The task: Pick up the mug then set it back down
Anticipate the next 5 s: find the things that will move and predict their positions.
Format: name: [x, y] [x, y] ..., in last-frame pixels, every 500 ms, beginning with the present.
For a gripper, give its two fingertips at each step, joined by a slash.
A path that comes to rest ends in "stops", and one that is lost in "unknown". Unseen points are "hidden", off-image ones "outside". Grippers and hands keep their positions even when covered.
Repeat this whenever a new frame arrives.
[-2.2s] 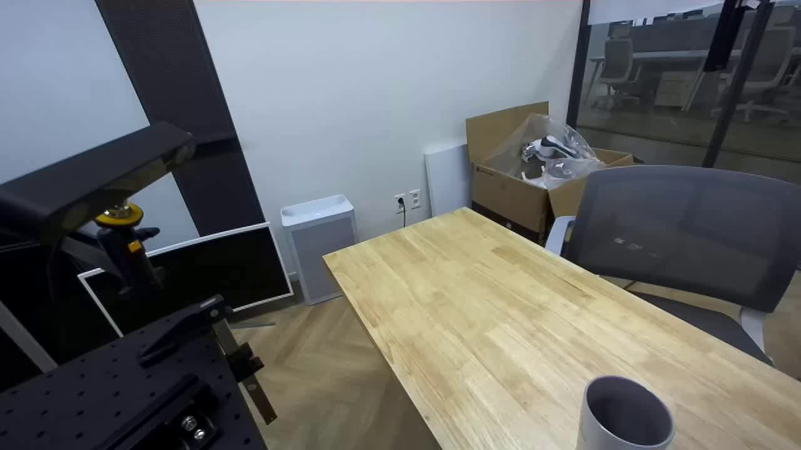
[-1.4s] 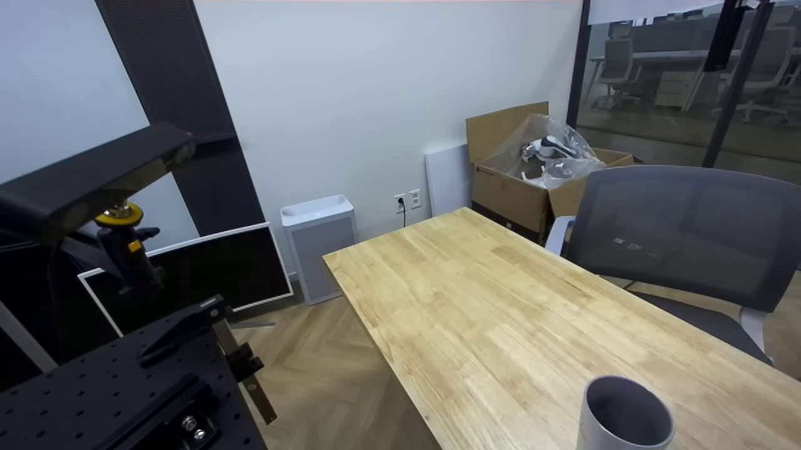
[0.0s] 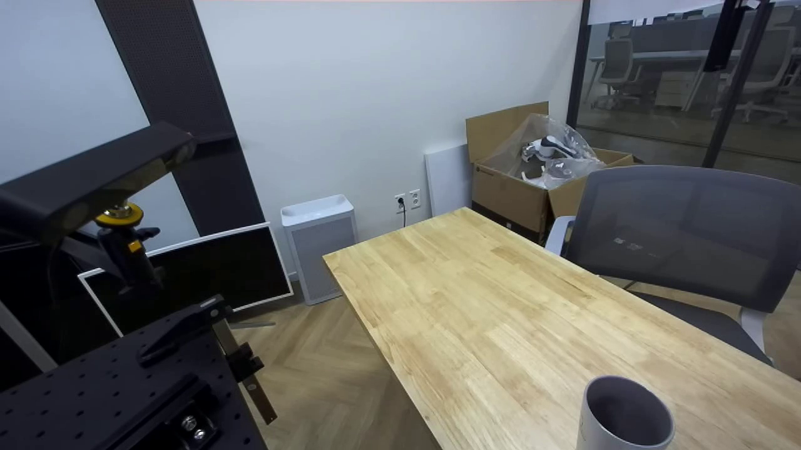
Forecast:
gripper: outside outside outside/[533, 4] [704, 36]/[571, 43] [691, 51]/[561, 55] [689, 81]/[563, 78] [700, 157]/[583, 141] [687, 251]/[579, 217] [694, 309]/[587, 265] [697, 322]/[590, 277] [697, 322]/[590, 276]

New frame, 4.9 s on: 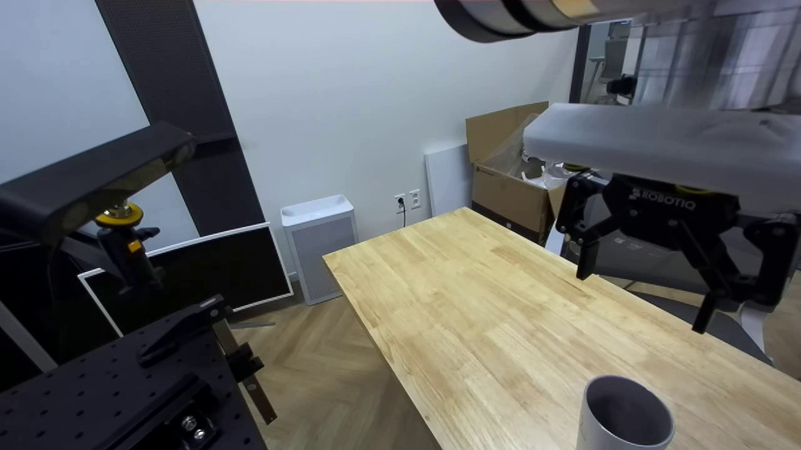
gripper: [697, 322]/[591, 276] [694, 298]/[594, 259] [648, 302]/[568, 263] [642, 365]/[566, 317] [657, 403]/[578, 351] [640, 409]/[566, 360] [624, 417]/[554, 369] [620, 432]/[551, 383] [600, 426]/[563, 401] [589, 414]/[582, 409] [593, 414]/[586, 409]

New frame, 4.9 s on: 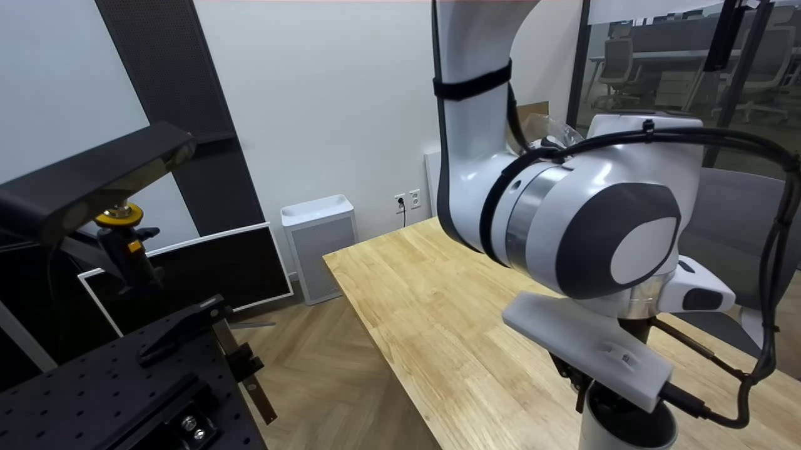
gray mug: [626, 431] [638, 415] [638, 391] [638, 366] [640, 344] [650, 340] [661, 335] [670, 334] [681, 341] [703, 361] [745, 423]
gripper: [591, 414]/[584, 409] [603, 396]/[596, 391] [620, 359]/[612, 355] [620, 343]/[613, 339] [606, 319]/[599, 316] [621, 309]/[614, 306] [633, 312]/[626, 309] [637, 313]/[629, 310] [641, 314]/[633, 311] [654, 325]/[646, 322] [731, 422]/[719, 416]

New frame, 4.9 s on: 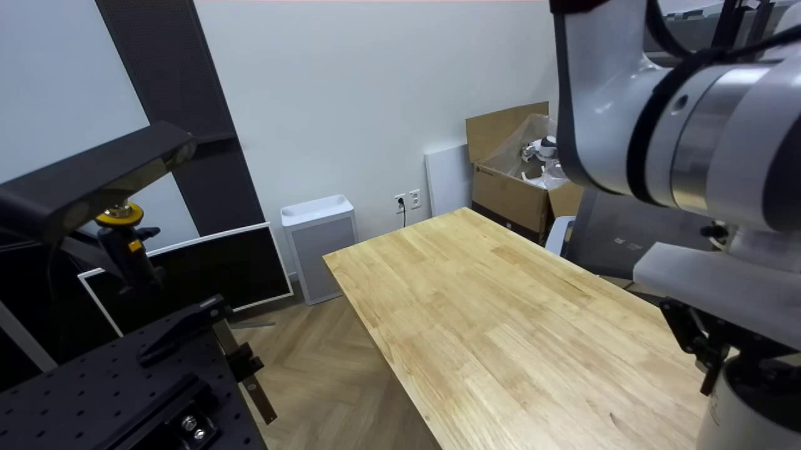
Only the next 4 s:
gray mug: [760, 421] [706, 428] [652, 435] [646, 430] [639, 426] stops
gripper: [722, 398]/[711, 392] [673, 435]/[664, 428] [616, 418]/[608, 413] [603, 407]/[596, 402] [605, 406]/[597, 401] [612, 411]/[592, 397] [661, 432]/[600, 391] [689, 410]/[606, 363] [688, 405]/[604, 359]

